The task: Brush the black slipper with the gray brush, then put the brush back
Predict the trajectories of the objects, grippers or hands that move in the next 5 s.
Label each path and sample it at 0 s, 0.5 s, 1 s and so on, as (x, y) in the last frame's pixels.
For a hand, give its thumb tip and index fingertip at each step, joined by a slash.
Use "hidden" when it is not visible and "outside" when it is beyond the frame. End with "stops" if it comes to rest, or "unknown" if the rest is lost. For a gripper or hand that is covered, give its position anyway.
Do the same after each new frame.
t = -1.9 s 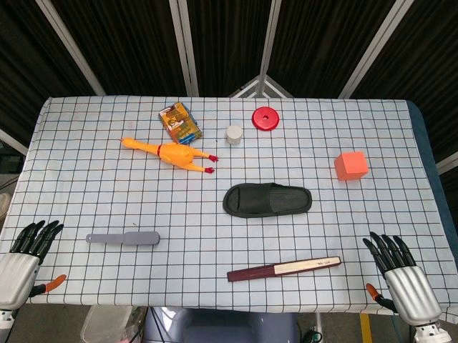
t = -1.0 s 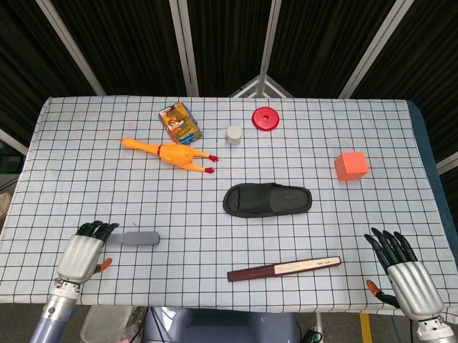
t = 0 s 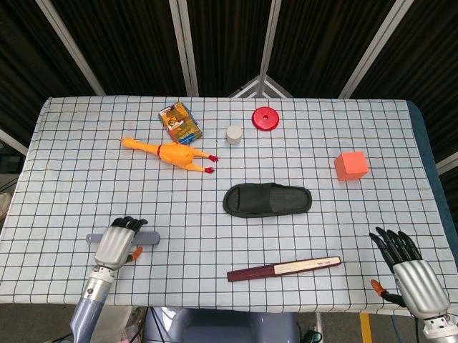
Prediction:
gray brush: (124, 238) (124, 238) (124, 238) (125, 240) (128, 239) (142, 225) (167, 204) (189, 193) (202, 193) (212, 193) (226, 197)
left robot hand: (141, 248)/(147, 222) (147, 247)/(153, 225) (145, 247)/(151, 226) (146, 247)/(150, 228) (149, 243)/(152, 226) (163, 228)/(165, 210) (187, 206)/(190, 188) (210, 197)/(214, 179) (223, 197)/(226, 180) (234, 198)/(237, 180) (248, 203)/(251, 184)
right robot hand: (372, 280)/(369, 234) (372, 279)/(370, 233) (373, 279)/(370, 233) (372, 280)/(370, 233) (370, 279)/(366, 233) (346, 272)/(336, 231) (305, 256)/(286, 225) (283, 241)/(265, 215) (276, 237)/(257, 211) stops

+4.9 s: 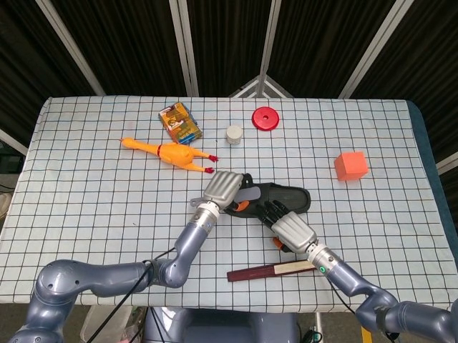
gray brush: (226, 197) (227, 198) (214, 200) (229, 198) (240, 198) (226, 203) (210, 208) (193, 217) (155, 235) (138, 239) (136, 242)
left robot hand: (248, 203)/(251, 184) (249, 202)/(252, 185) (236, 204)/(240, 186) (250, 204)/(255, 186) (261, 205)/(265, 187) (248, 210)/(252, 192) (232, 214)/(236, 196) (215, 225)/(220, 206) (175, 247)/(184, 230) (155, 254)/(172, 232) (156, 259)/(178, 221)
right robot hand: (274, 239)/(256, 213) (275, 240)/(257, 214) (273, 241)/(253, 216) (276, 241)/(255, 217) (277, 242)/(257, 218) (276, 243)/(256, 219) (281, 238)/(262, 213) (302, 228)/(288, 201) (357, 226)/(351, 192) (375, 234)/(372, 198) (377, 236)/(374, 199)

